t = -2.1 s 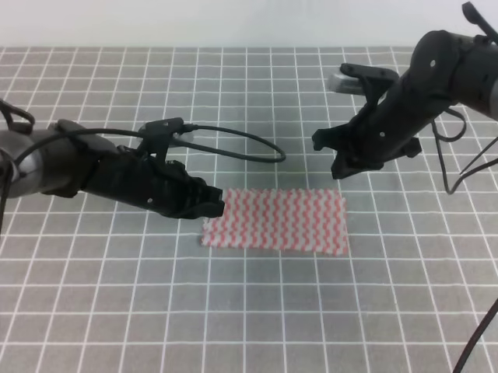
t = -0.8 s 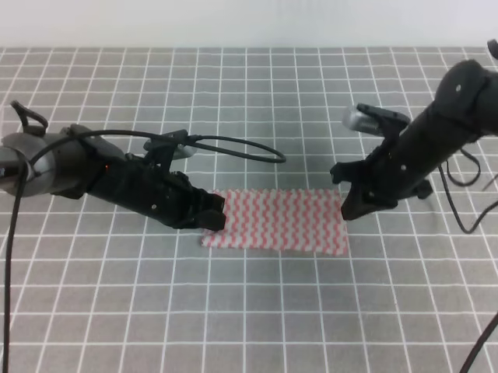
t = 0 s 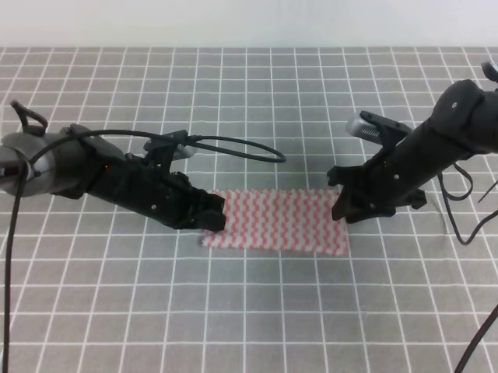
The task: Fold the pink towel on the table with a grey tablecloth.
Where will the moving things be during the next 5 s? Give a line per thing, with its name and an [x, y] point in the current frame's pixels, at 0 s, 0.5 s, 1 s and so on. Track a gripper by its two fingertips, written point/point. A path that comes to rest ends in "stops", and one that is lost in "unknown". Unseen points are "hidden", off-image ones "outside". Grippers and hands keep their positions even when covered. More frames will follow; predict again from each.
pink and white zigzag towel: [275, 221] [275, 221] [275, 221] [275, 221] [273, 219] [259, 219] [247, 218] [240, 216] stops
left gripper: [223, 228]/[225, 218] [223, 229]/[225, 219] [223, 229]/[225, 219] [223, 229]/[225, 219] [223, 230]/[225, 220] [223, 230]/[225, 220] [218, 228]/[221, 217] [211, 224]/[214, 213] [201, 221]/[204, 210] [199, 219]/[202, 209] [209, 217]/[213, 207]
right gripper: [348, 222]/[334, 218] [348, 225]/[333, 221] [348, 228]/[333, 224] [343, 227]/[333, 224] [325, 215]/[320, 210] [285, 212]/[281, 205] [250, 206]/[246, 199] [228, 194]/[224, 187] [229, 201]/[225, 195] [233, 205]/[216, 199] [245, 212]/[232, 205]

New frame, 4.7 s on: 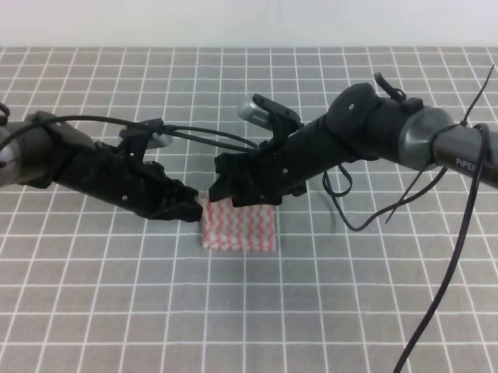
left gripper: [199, 219]/[202, 209] [216, 215]/[219, 206] [223, 238]/[226, 228] [185, 175]/[188, 162] [102, 231]/[95, 214] [26, 302]/[9, 284] [23, 317]/[9, 305] [36, 326]/[20, 313] [35, 326]/[19, 313] [30, 327]/[16, 314] [26, 327]/[12, 314]
right gripper: [235, 206]/[211, 199] [252, 215]/[246, 210] [264, 240]/[258, 233] [290, 223]/[284, 213] [374, 235]/[371, 220] [453, 250]/[453, 230] outside outside outside outside outside

